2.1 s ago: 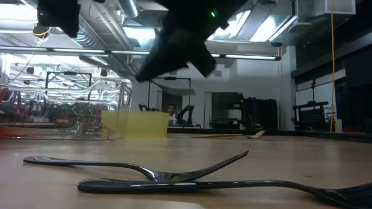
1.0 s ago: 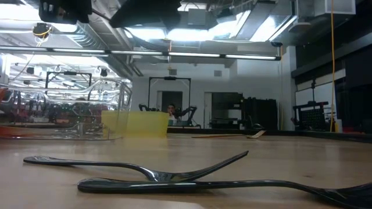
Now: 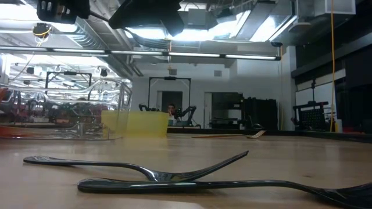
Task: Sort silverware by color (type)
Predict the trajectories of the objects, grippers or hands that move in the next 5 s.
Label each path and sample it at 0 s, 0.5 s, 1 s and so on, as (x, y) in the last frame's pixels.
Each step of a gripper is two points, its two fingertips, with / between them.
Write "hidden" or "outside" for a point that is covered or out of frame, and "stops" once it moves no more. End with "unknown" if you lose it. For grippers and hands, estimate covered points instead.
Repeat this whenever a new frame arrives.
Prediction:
black plastic fork: (124, 30) (123, 30) (110, 26) (5, 21) hidden hidden hidden hidden hidden hidden hidden
robot's left gripper: (87, 19)/(87, 18) (86, 19)/(86, 19) outside outside outside outside outside outside outside outside outside
robot's right gripper: (111, 22)/(111, 22) (111, 23)/(111, 20) (118, 21)/(118, 16) (137, 40)/(136, 35) stops

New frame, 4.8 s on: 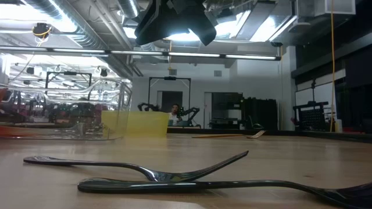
black plastic fork: (137, 168) (137, 168) (137, 168) (137, 168) (137, 168) (137, 168) (130, 166) (121, 164) (108, 165) (96, 110) (58, 36)
robot's left gripper: outside outside outside (104, 18)/(98, 8) (108, 110)/(98, 109) (121, 166)/(111, 171) (115, 173)/(112, 174) (112, 169)/(111, 169) (95, 168)/(95, 168) (87, 113)/(87, 113) (58, 37)/(58, 37)
robot's right gripper: (138, 41)/(137, 36) (138, 41)/(137, 36) (168, 50)/(165, 45) (196, 49)/(194, 45) (196, 50)/(193, 46) (191, 47)/(188, 44) (191, 47)/(188, 44) (187, 44)/(184, 41) (188, 45)/(186, 42) (194, 49)/(191, 45) (195, 49)/(191, 46)

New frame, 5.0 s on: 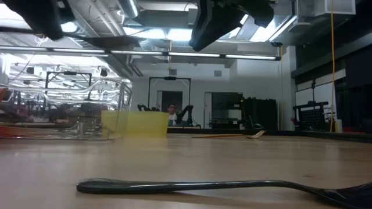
black plastic fork: (58, 36) (20, 42) hidden hidden hidden hidden hidden hidden hidden hidden hidden
robot's left gripper: (58, 37)/(58, 37) outside outside outside outside outside outside outside outside outside (44, 30)/(45, 23)
robot's right gripper: (195, 49)/(191, 46) (195, 49)/(191, 46) (194, 49)/(191, 45) (194, 49)/(191, 45) (194, 49)/(190, 45) (192, 47)/(189, 44) (192, 47)/(189, 44) (192, 47)/(189, 44) (193, 48)/(189, 46) (195, 58)/(192, 56) (213, 87)/(210, 86)

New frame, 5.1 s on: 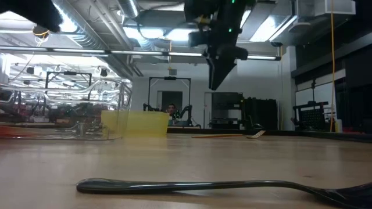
light wooden fork: (230, 135) (229, 135) (228, 135) (228, 135) (228, 135) (228, 135) (226, 135) (216, 127) (192, 89) (165, 52) (156, 26)
robot's left gripper: (61, 32)/(62, 26) (86, 41)/(90, 38) (93, 45)/(97, 42) (93, 45)/(98, 42) (93, 45)/(98, 42) (95, 44)/(99, 41) (95, 44)/(99, 41) (95, 44)/(99, 41) (106, 40)/(112, 37) (126, 35)/(132, 33) (138, 25)/(143, 23)
robot's right gripper: (213, 90)/(211, 88) (230, 118)/(228, 117) (234, 133)/(232, 131) (229, 136)/(227, 134) (228, 141)/(226, 139) (228, 140)/(227, 140) (225, 140)/(225, 140) (214, 131)/(214, 131) (188, 89)/(189, 89) (160, 42)/(160, 42) (156, 26)/(156, 26)

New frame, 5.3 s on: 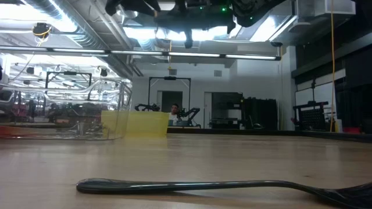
light wooden fork: (151, 10) (149, 9) (147, 10) (145, 12) (145, 12) (145, 13) (146, 15) (146, 15) (147, 16) (150, 19) (153, 24)
robot's left gripper: (155, 14)/(160, 11) (154, 16)/(159, 13) (153, 18)/(157, 15) (153, 21)/(157, 18) (152, 21)/(156, 18) (153, 21)/(157, 18) (152, 24)/(156, 20) (154, 27)/(159, 24) (156, 26)/(158, 26) stops
robot's right gripper: (156, 21)/(156, 21) (156, 19)/(156, 19) (155, 22)/(155, 22) (155, 23)/(155, 23) (155, 24)/(155, 24) (155, 23)/(155, 23) (155, 18)/(155, 18) (154, 14)/(154, 14) (153, 14)/(153, 14) (153, 14)/(154, 17) (153, 23)/(155, 31)

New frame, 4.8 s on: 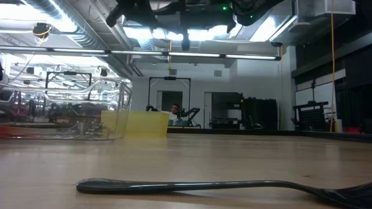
light wooden fork: (152, 21) (153, 28) (153, 30) (153, 33) (151, 40) (142, 56) (136, 75) (140, 87) (137, 97) (139, 102) (139, 114)
robot's left gripper: (157, 27)/(158, 26) (158, 30)/(158, 30) (156, 32)/(157, 32) (155, 34)/(155, 34) (152, 42)/(152, 42) (142, 54)/(142, 54) (129, 80)/(130, 80) (136, 90)/(136, 91) (130, 100)/(131, 100) (132, 106)/(132, 106) (127, 118)/(127, 119)
robot's right gripper: (152, 14)/(154, 22) (158, 29)/(160, 37) (169, 41)/(170, 47) (184, 62)/(186, 67) (181, 77)/(185, 81) (162, 61)/(164, 66) (154, 51)/(157, 56) (153, 48)/(156, 53) stops

